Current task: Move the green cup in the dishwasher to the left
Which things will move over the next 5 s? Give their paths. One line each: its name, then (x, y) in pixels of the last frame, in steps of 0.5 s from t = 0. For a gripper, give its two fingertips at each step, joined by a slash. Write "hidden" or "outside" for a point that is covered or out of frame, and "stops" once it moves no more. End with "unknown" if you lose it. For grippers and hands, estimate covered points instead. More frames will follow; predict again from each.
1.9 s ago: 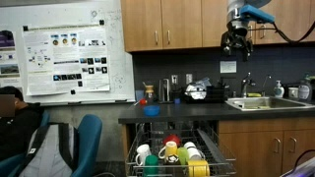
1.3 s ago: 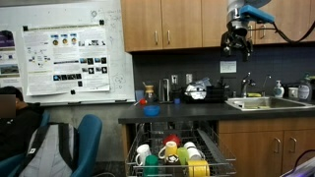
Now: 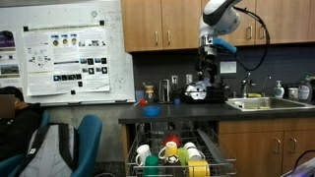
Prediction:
gripper: (212, 83)/(202, 81) (199, 94)/(190, 94) (191, 102)/(182, 103) (188, 114)/(180, 116) (188, 125)/(180, 127) (188, 132)/(180, 136) (188, 135)/(181, 139) (188, 142)/(181, 147) (188, 150)/(182, 156) (185, 150)/(179, 156) (186, 152)/(180, 159)

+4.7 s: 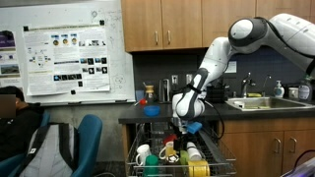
light green cup: (183, 156) (183, 156) (183, 156) (183, 155) (180, 149) (177, 139) (172, 133) (165, 131) (158, 129) (155, 130) (153, 133)
gripper: (185, 150)/(179, 157) (186, 154)/(181, 160) (186, 154)/(182, 159) (184, 151)/(180, 156) (183, 144)/(178, 148) (179, 134)/(174, 137) (174, 128)/(169, 131) (166, 125)/(161, 128) (160, 124)/(155, 127) (157, 125)/(152, 127) (155, 128)/(150, 131)

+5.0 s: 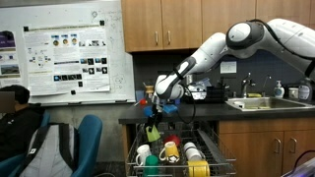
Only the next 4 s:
light green cup: (153, 133) (153, 136) (153, 138) (154, 140) (156, 147) stops
gripper: (155, 128)/(150, 131) (155, 132)/(150, 134) (155, 133)/(150, 136) (156, 133)/(151, 136) (158, 131)/(150, 134) (158, 127)/(149, 129) (159, 111)/(151, 112) (173, 104)/(164, 105) (192, 95)/(183, 95)

